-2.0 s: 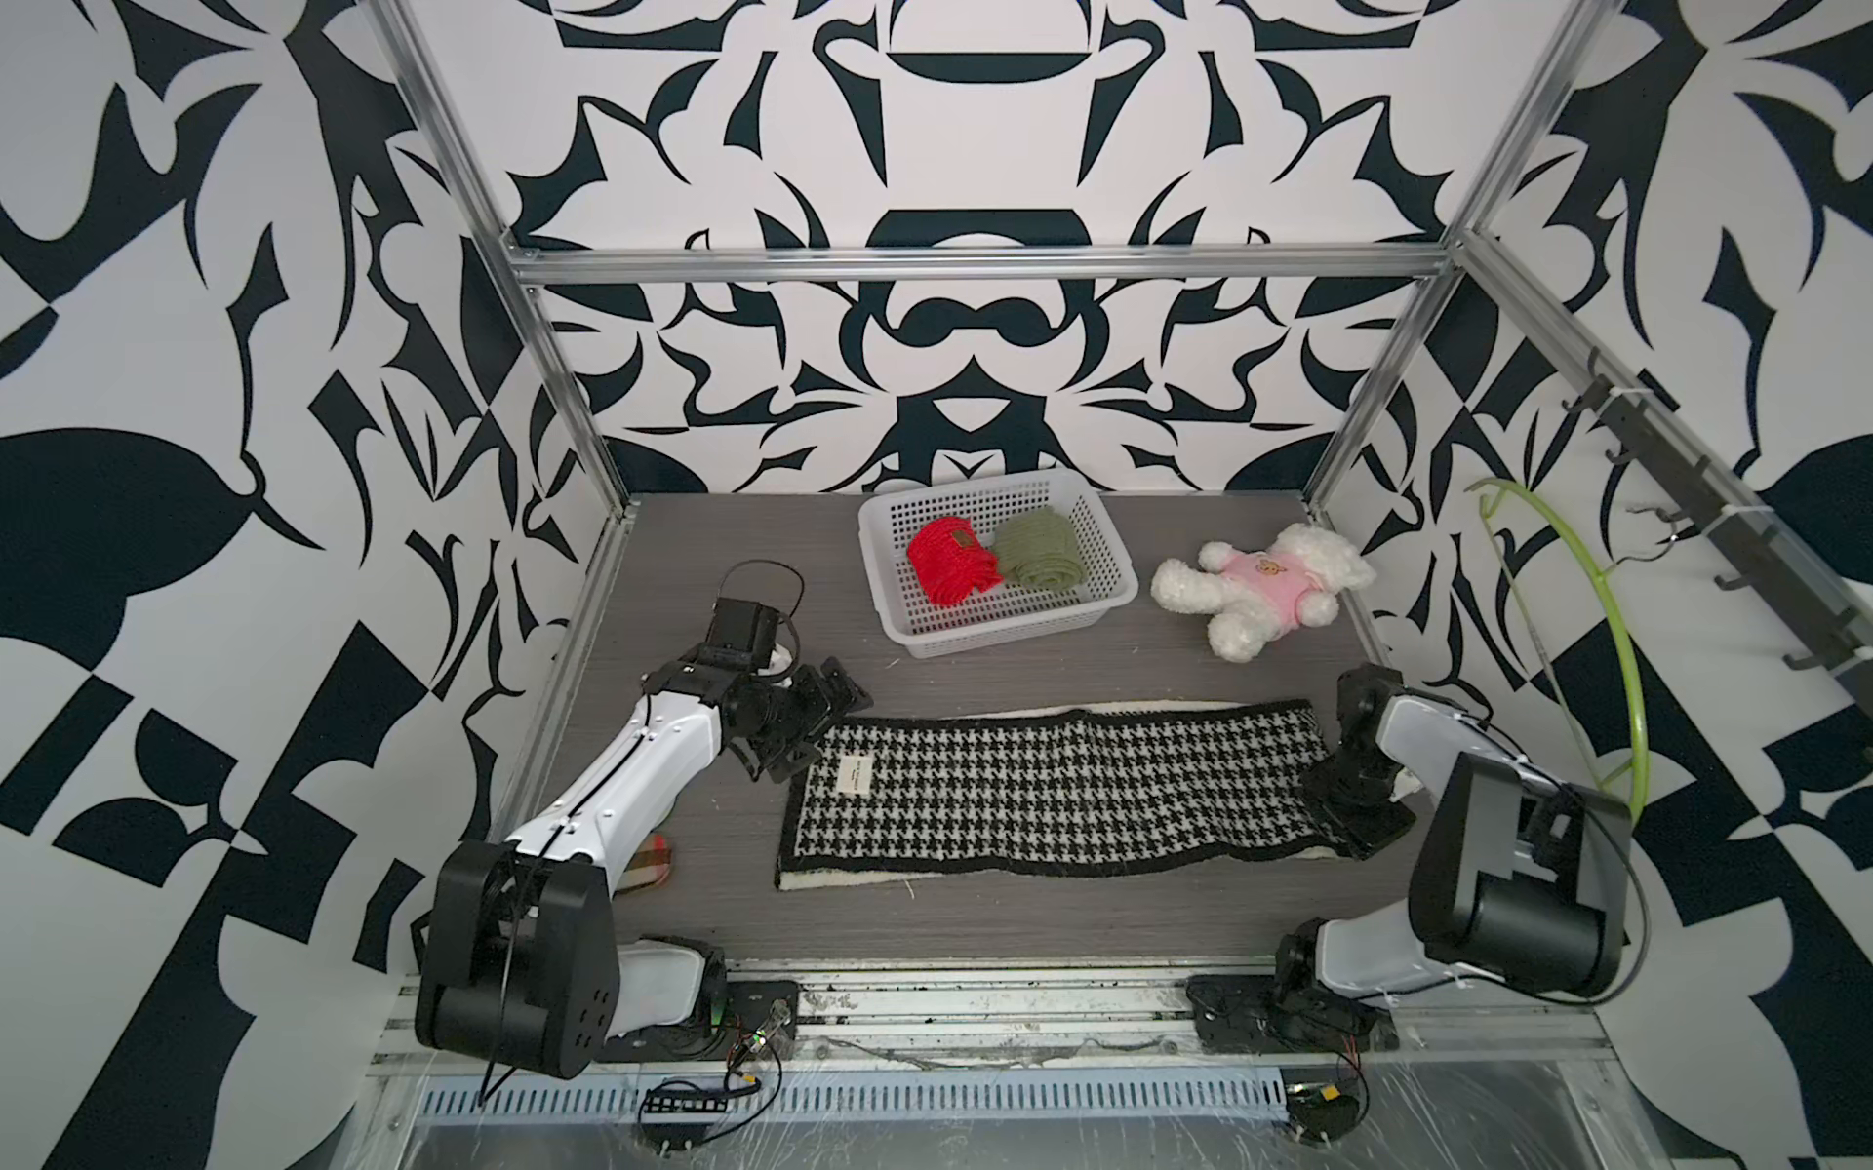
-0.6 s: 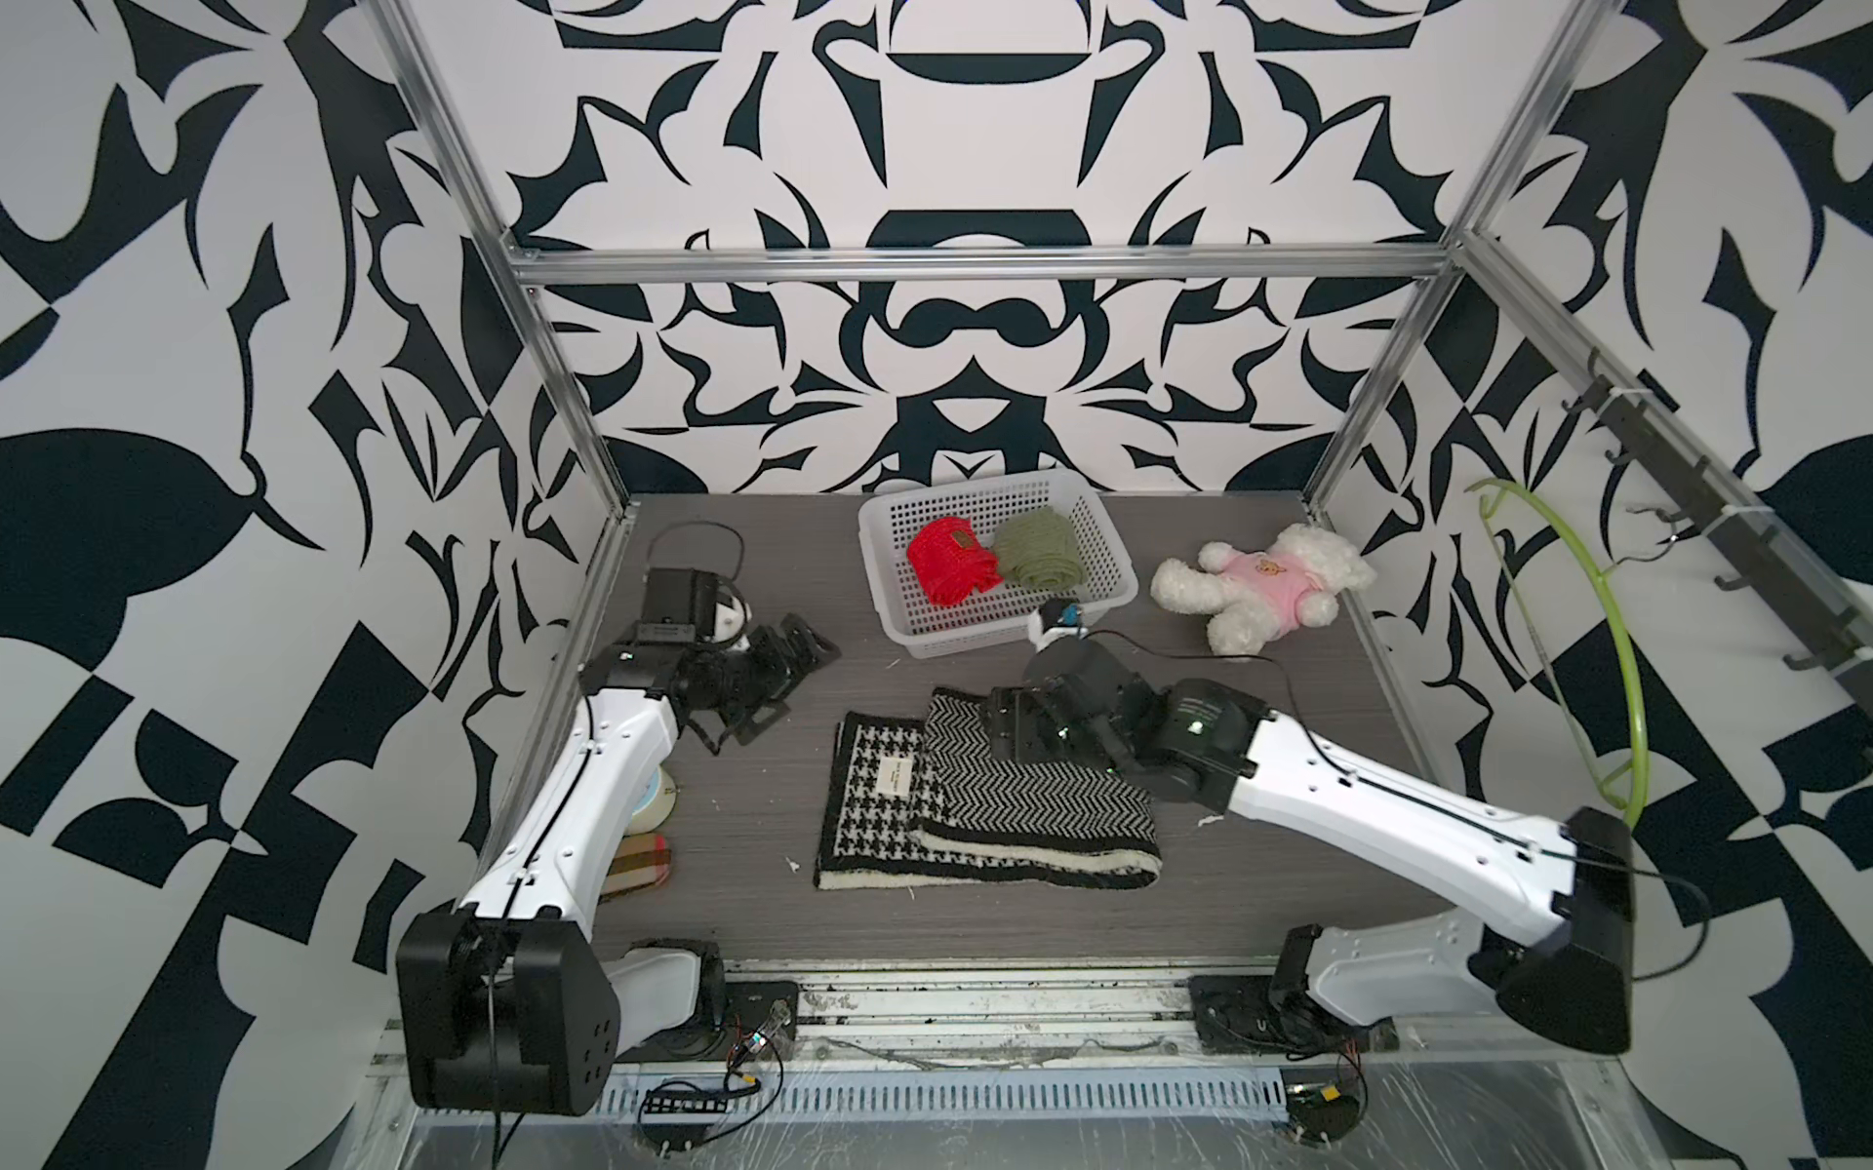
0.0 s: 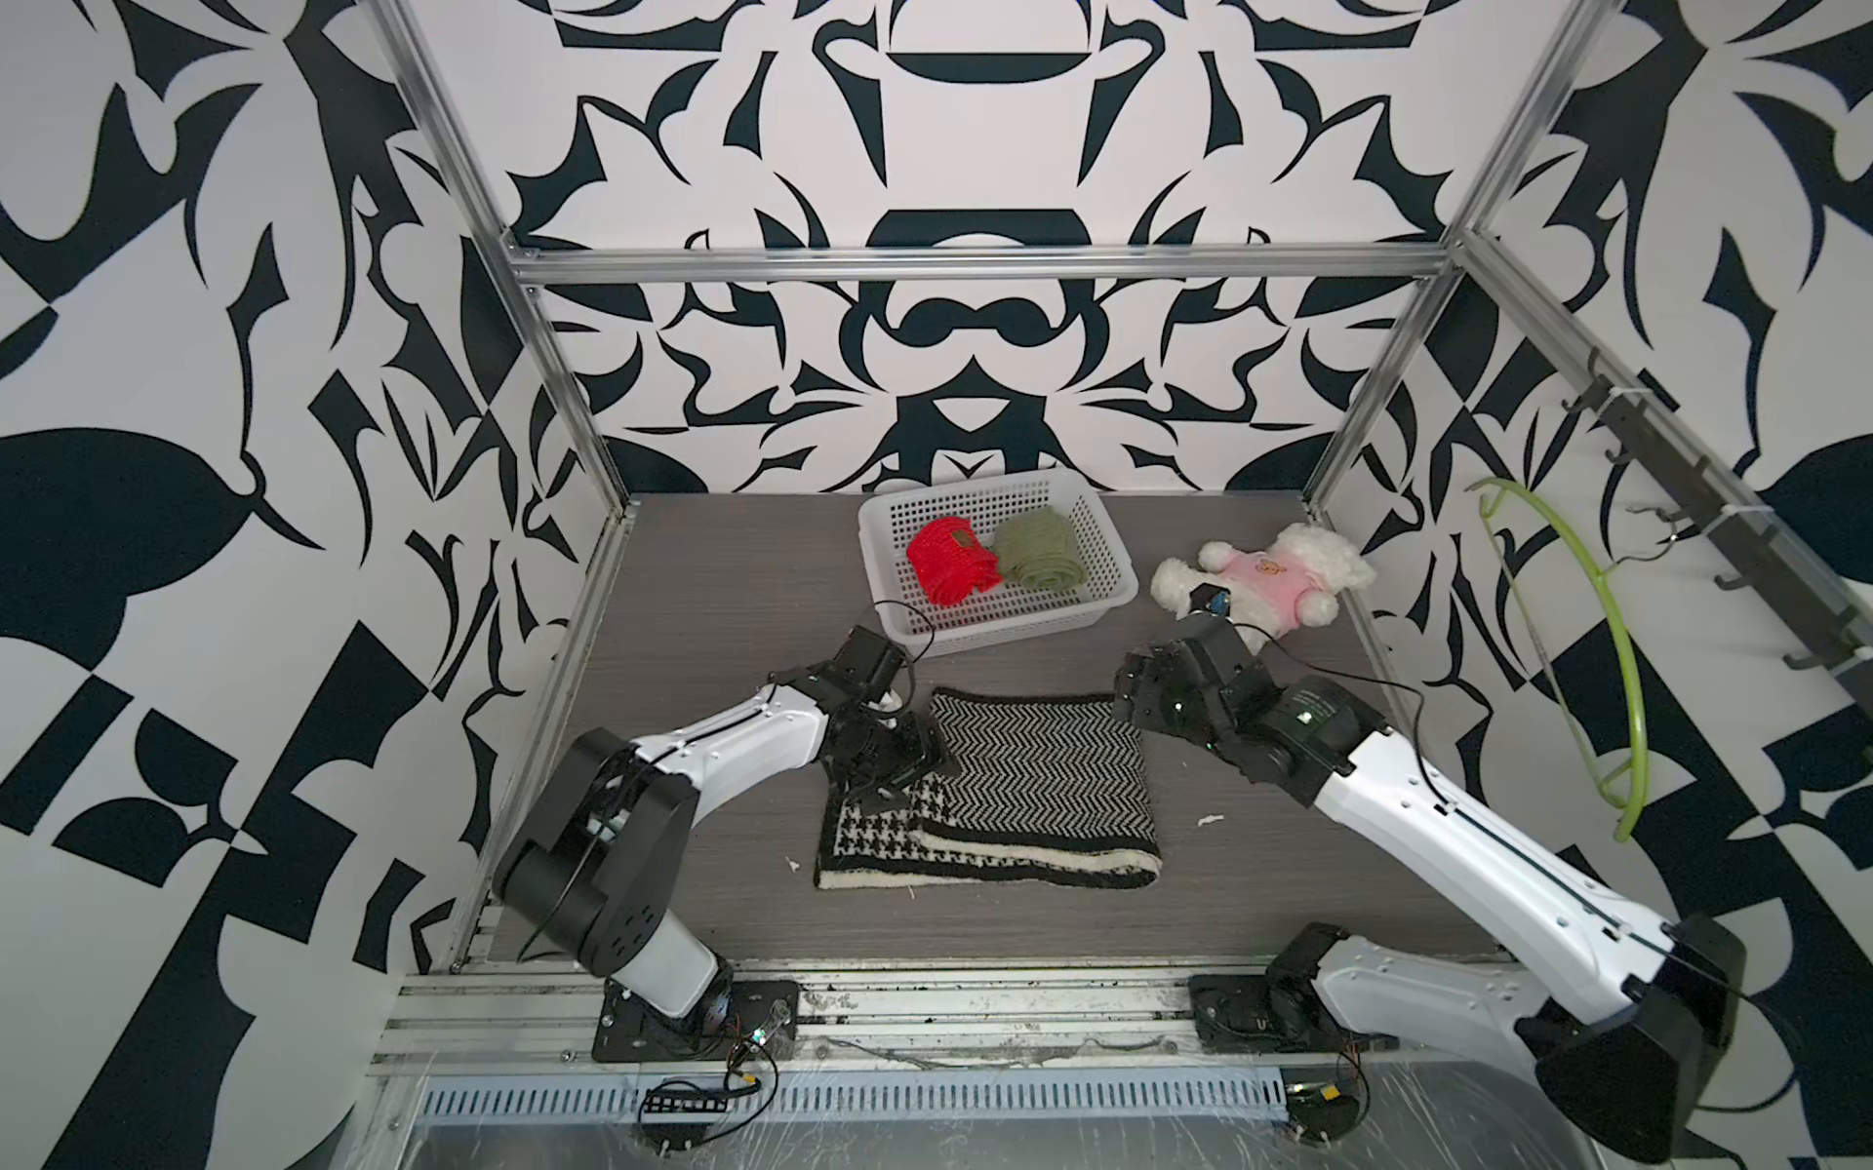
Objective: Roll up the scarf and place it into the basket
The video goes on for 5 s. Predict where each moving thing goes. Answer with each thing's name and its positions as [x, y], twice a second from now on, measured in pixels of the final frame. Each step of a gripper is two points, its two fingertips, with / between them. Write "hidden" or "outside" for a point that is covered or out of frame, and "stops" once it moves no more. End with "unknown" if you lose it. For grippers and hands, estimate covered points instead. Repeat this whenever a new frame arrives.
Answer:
black and white patterned scarf: [989, 790] [986, 784] [964, 791] [958, 793] stops
robot's left gripper: [909, 799]/[957, 769] [962, 725]/[962, 725] [864, 762]/[864, 762] [787, 796]/[851, 755] [898, 752]/[898, 752] [847, 790]/[867, 771] [801, 815]/[849, 786] [798, 844]/[831, 826] [857, 780]/[857, 779] [773, 810]/[828, 750] [782, 779]/[822, 735]
robot's right gripper: [1118, 686]/[1178, 701] [1128, 697]/[1188, 712] [1082, 716]/[1138, 726] [1048, 743]/[1099, 745] [1044, 811]/[1045, 811] [1046, 768]/[1047, 768] [1032, 752]/[1043, 751] [1027, 752]/[1053, 749] [1030, 756]/[1056, 753] [988, 791]/[1011, 784] [985, 787]/[1009, 779]

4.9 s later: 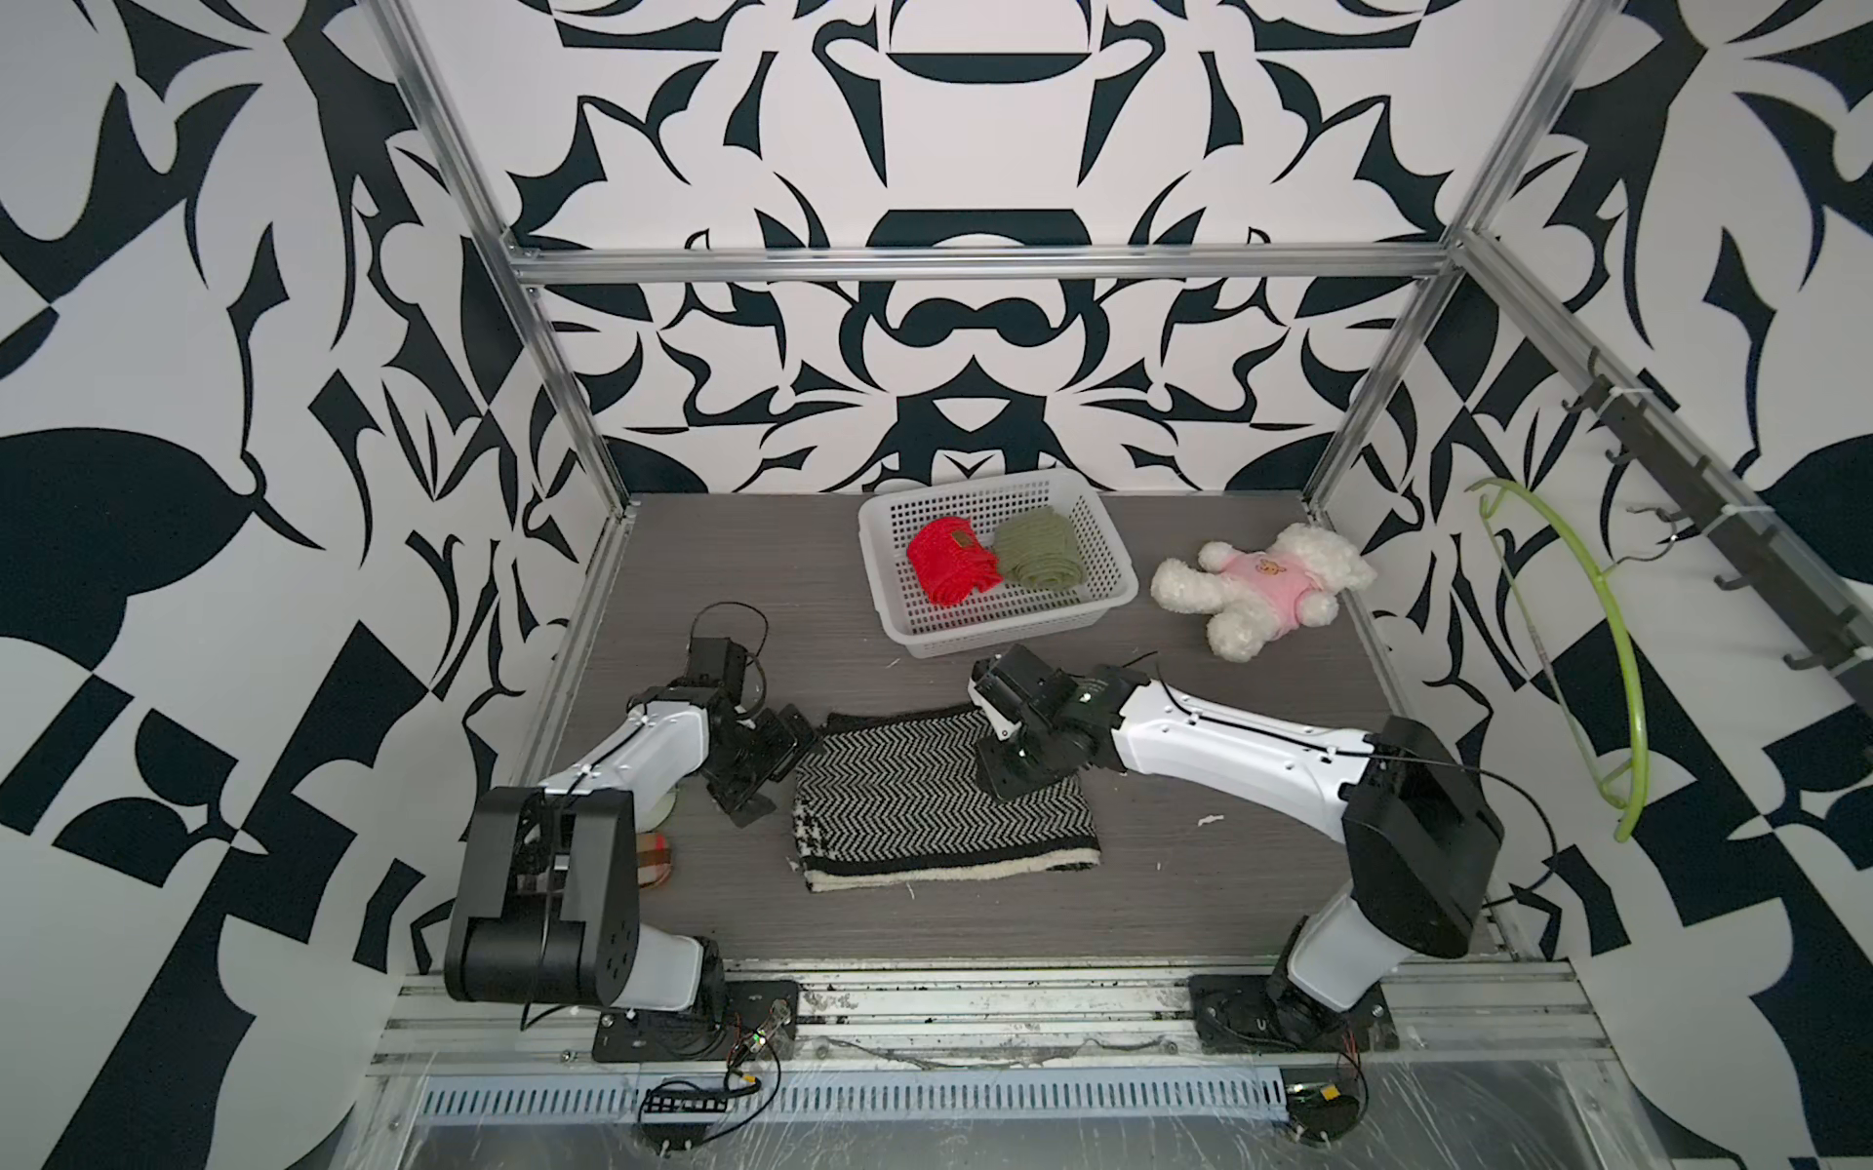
black and white patterned scarf: [945, 796] [945, 796] [922, 778] [925, 778] [928, 778] [933, 775] [930, 777] [928, 778] [916, 774] [903, 771] [898, 769]
robot's left gripper: [775, 802]/[821, 750] [809, 728]/[809, 728] [785, 708]/[820, 665] [841, 686]/[841, 686] [818, 738]/[818, 738] [838, 769]/[893, 730] [904, 787]/[904, 787] [919, 771]/[919, 771] [844, 722]/[861, 713] [804, 733]/[804, 732] [849, 703]/[850, 702]
robot's right gripper: [984, 788]/[1008, 780] [987, 786]/[1010, 778] [995, 775]/[1018, 768] [1039, 817]/[1039, 817] [1048, 767]/[1049, 767] [1046, 747]/[1046, 747] [1049, 761]/[1049, 761] [1048, 809]/[1048, 809] [1006, 828]/[1007, 828] [1016, 765]/[1016, 765] [1039, 754]/[1039, 754]

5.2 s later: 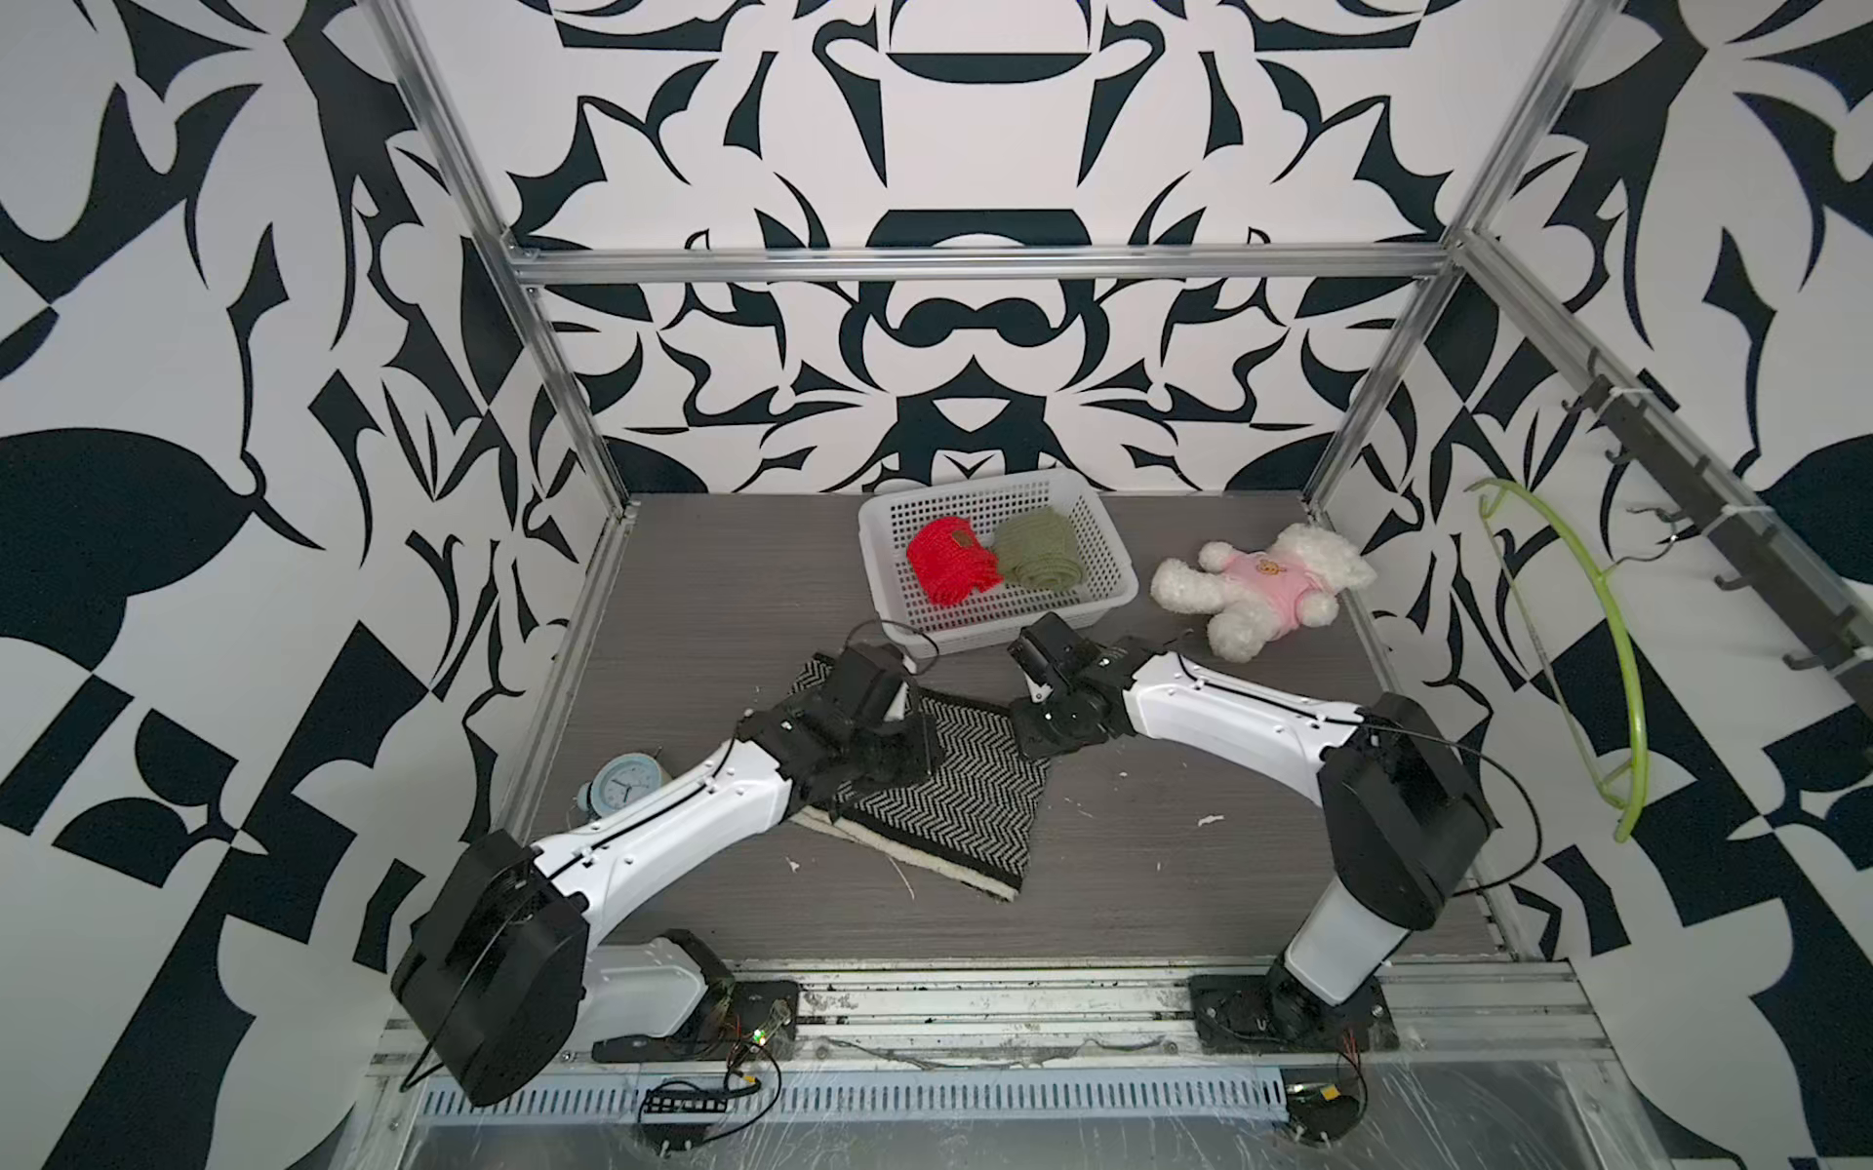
black and white patterned scarf: [898, 769] [898, 769] [905, 768] [912, 767] [919, 766] [916, 766] [910, 766] [928, 772] [962, 767] [969, 766] [994, 769]
robot's left gripper: [937, 751]/[937, 751] [1013, 850]/[1013, 850] [1010, 866]/[1010, 866] [1005, 883]/[1005, 883] [909, 742]/[972, 737] [784, 707]/[848, 680] [777, 721]/[835, 684] [787, 750]/[837, 706] [828, 734]/[887, 697] [926, 726]/[990, 705] [1008, 757]/[1033, 753]
robot's right gripper: [1035, 745]/[1035, 745] [1043, 754]/[1043, 754] [1040, 751]/[1040, 751] [1050, 742]/[1050, 742] [1075, 698]/[1076, 698] [1067, 769]/[1105, 770] [1034, 805]/[1070, 807] [1045, 814]/[1046, 814] [1086, 775]/[1114, 778] [1095, 809]/[1108, 811] [1130, 807]/[1130, 807]

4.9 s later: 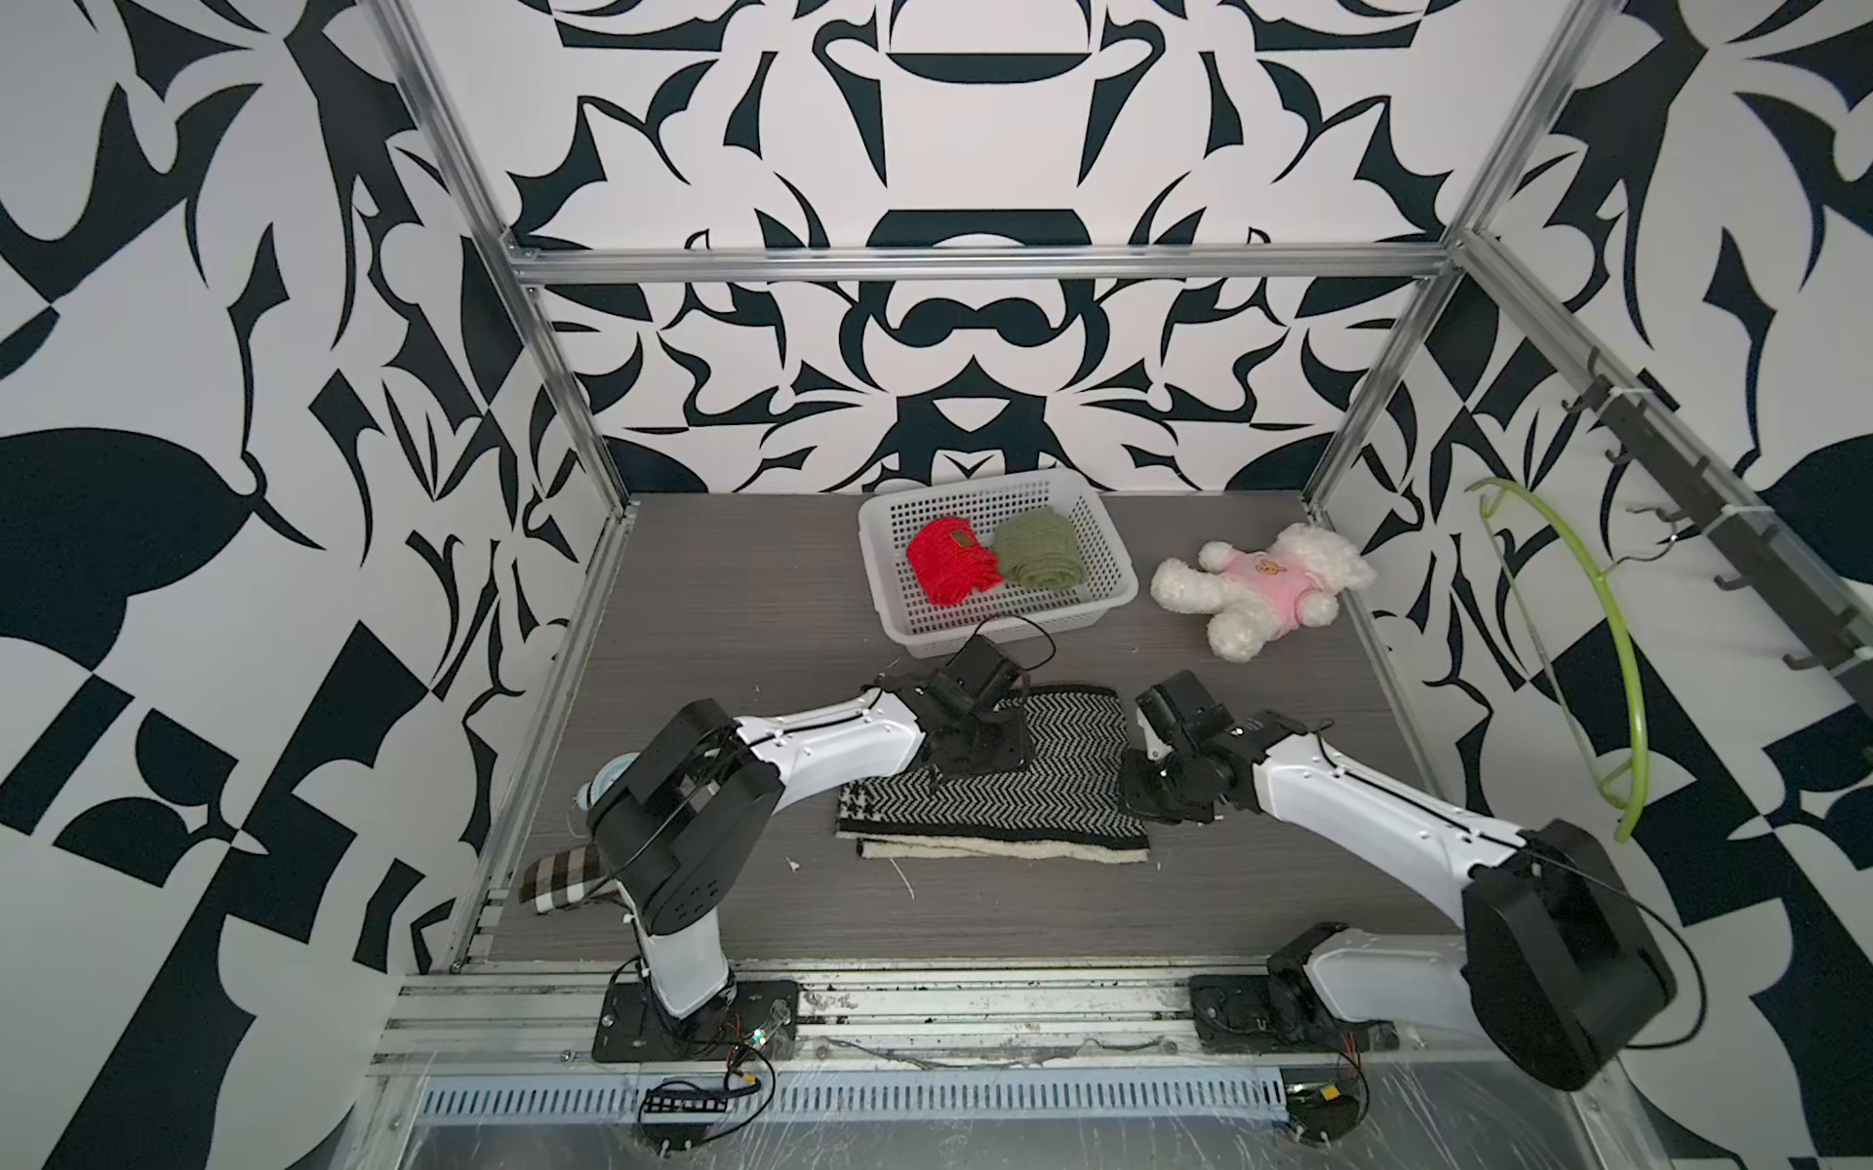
black and white patterned scarf: [995, 769] [993, 767] [966, 766] [950, 769] [945, 769] [943, 769] [933, 771] [922, 772] [916, 772] [913, 775] [907, 787]
robot's left gripper: [1000, 753]/[1029, 748] [1040, 746]/[1042, 746] [1033, 761]/[1033, 761] [1013, 757]/[1013, 757] [1002, 766]/[1023, 760] [1027, 755]/[1032, 754] [1002, 758]/[1002, 758] [983, 755]/[983, 755] [981, 757]/[981, 757] [974, 768]/[974, 768] [969, 780]/[969, 780]
robot's right gripper: [1126, 808]/[1127, 808] [1125, 798]/[1126, 799] [1057, 782]/[1058, 782] [1036, 795]/[1037, 795] [1030, 787]/[1031, 787] [1029, 786]/[1030, 786] [1044, 760]/[1063, 760] [1036, 745]/[1037, 745] [993, 720]/[994, 720] [961, 705]/[961, 705] [964, 704]/[965, 704]

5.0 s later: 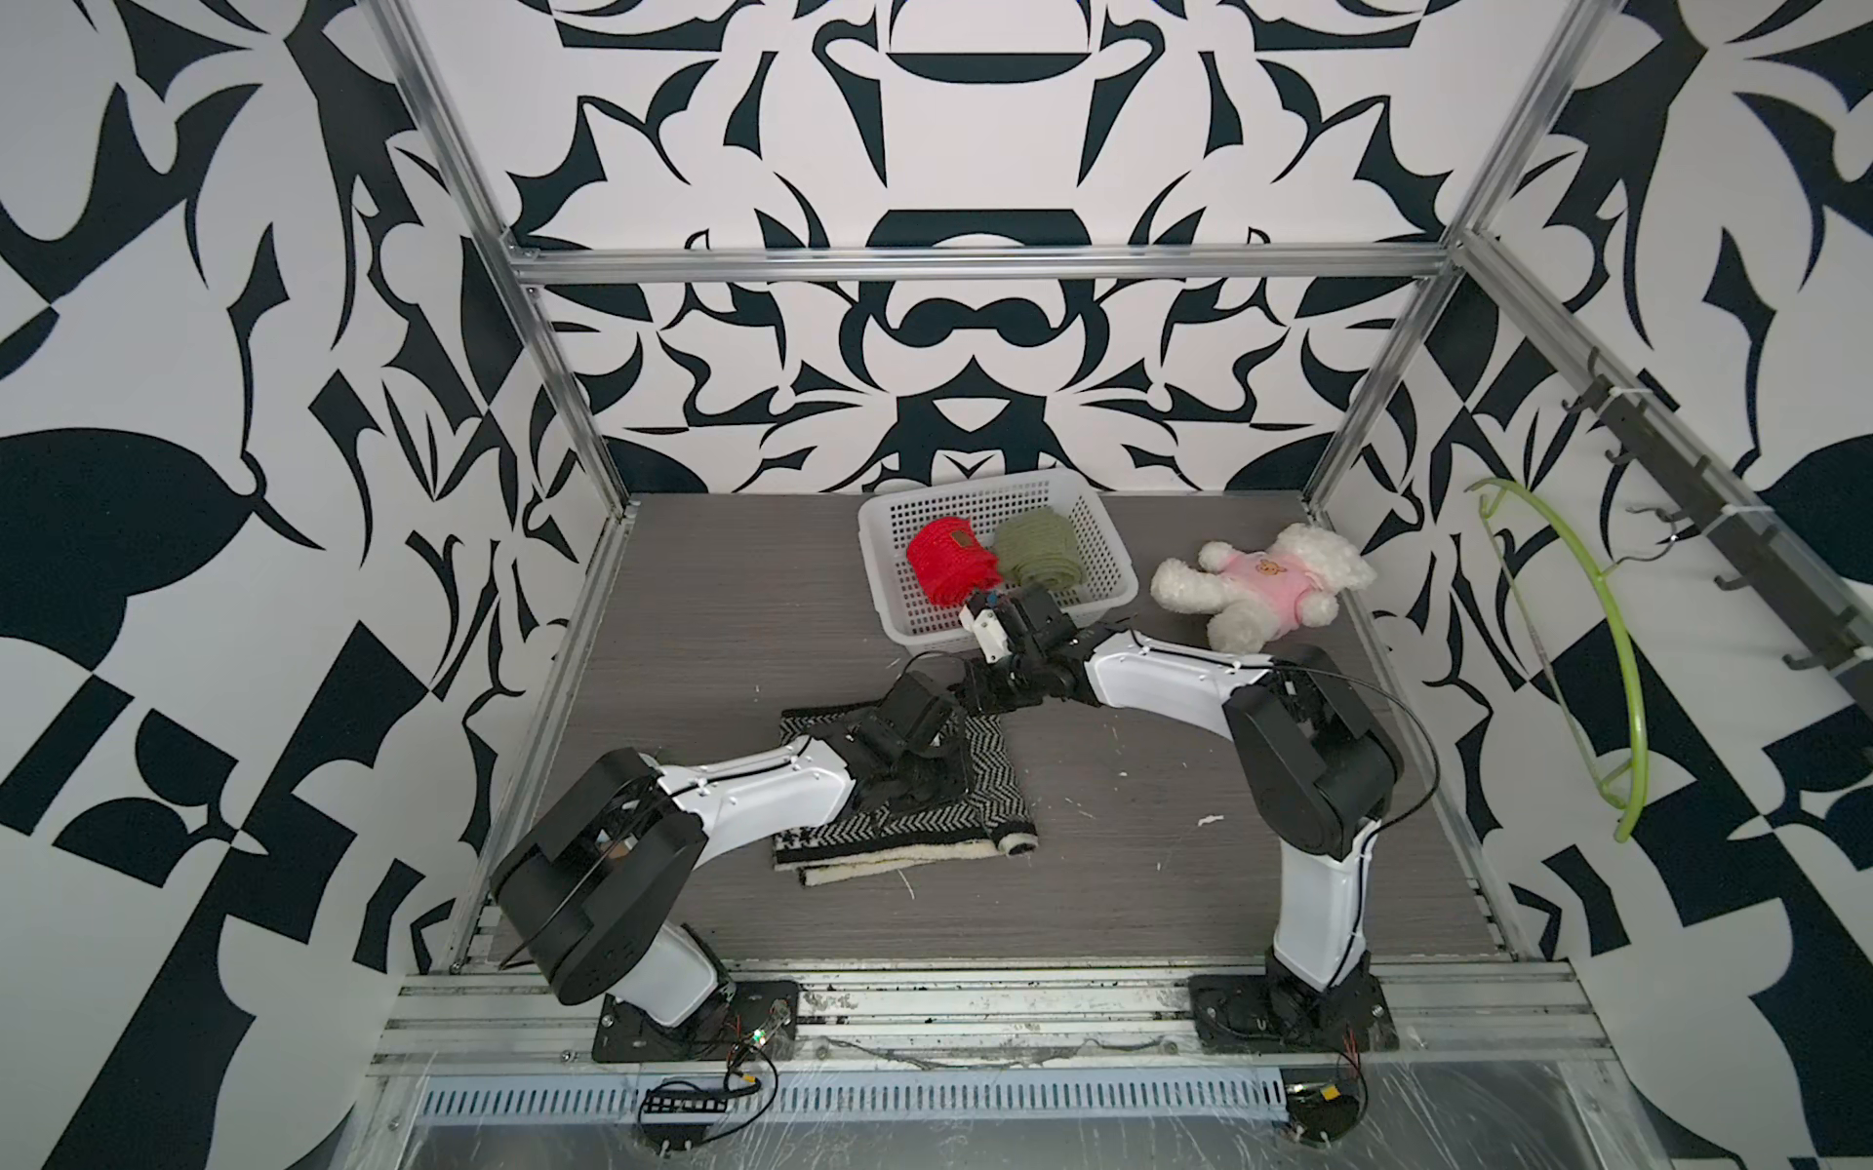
black and white patterned scarf: [907, 787] [886, 776] [876, 770] [873, 772] [867, 775] [866, 775] [860, 772] [848, 769] [832, 767] [818, 764] [812, 763]
robot's left gripper: [969, 780]/[969, 780] [947, 759]/[947, 759] [929, 761]/[929, 761] [926, 766]/[926, 766] [906, 777]/[919, 772] [929, 755]/[929, 755] [929, 755]/[929, 755] [906, 761]/[906, 761] [899, 761]/[899, 761] stops
robot's right gripper: [964, 704]/[965, 704] [992, 714]/[993, 714] [995, 727]/[995, 727] [958, 747]/[958, 747] [950, 755]/[950, 755] [949, 755]/[950, 755] [977, 761]/[977, 761] [978, 770]/[978, 770] [921, 775]/[935, 776] [902, 765]/[915, 770] [885, 757]/[898, 766]

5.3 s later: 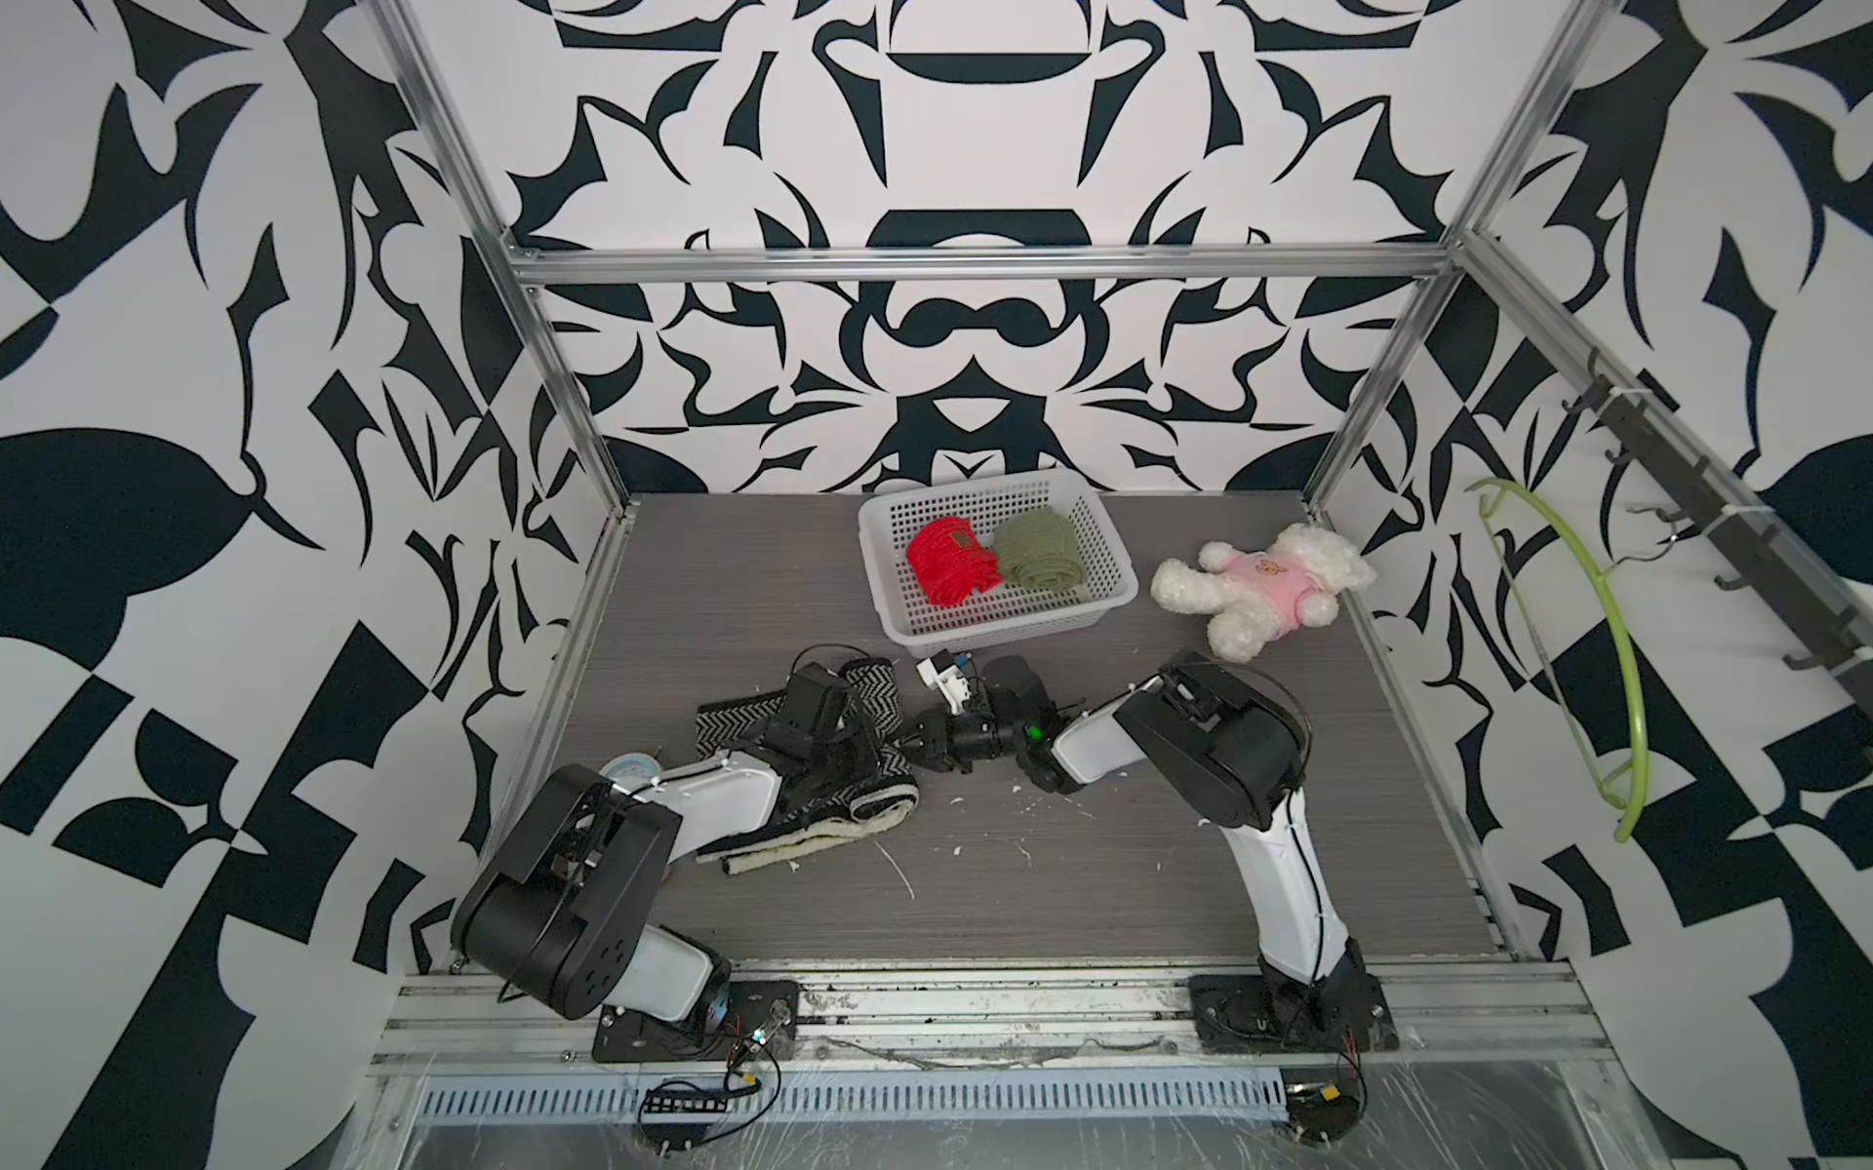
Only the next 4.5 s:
black and white patterned scarf: [808, 763] [811, 790] [837, 815] [866, 822] [879, 821] [875, 819] [864, 819] [855, 817] [837, 814] [816, 810]
robot's left gripper: [881, 752]/[881, 752] [874, 769]/[874, 769] [883, 751]/[899, 744] [928, 787]/[945, 782] [943, 800]/[943, 800] [924, 808]/[924, 808] [909, 809]/[909, 809] [903, 809]/[903, 809] [890, 802]/[890, 802] [873, 794]/[873, 794]
robot's right gripper: [887, 759]/[891, 761] [891, 785]/[892, 785] [924, 819]/[926, 818] [960, 811]/[962, 811] [969, 810]/[972, 809] [973, 799]/[986, 794] [977, 789]/[1003, 780] [941, 813]/[963, 807] [906, 801]/[924, 802] [879, 792]/[895, 796]

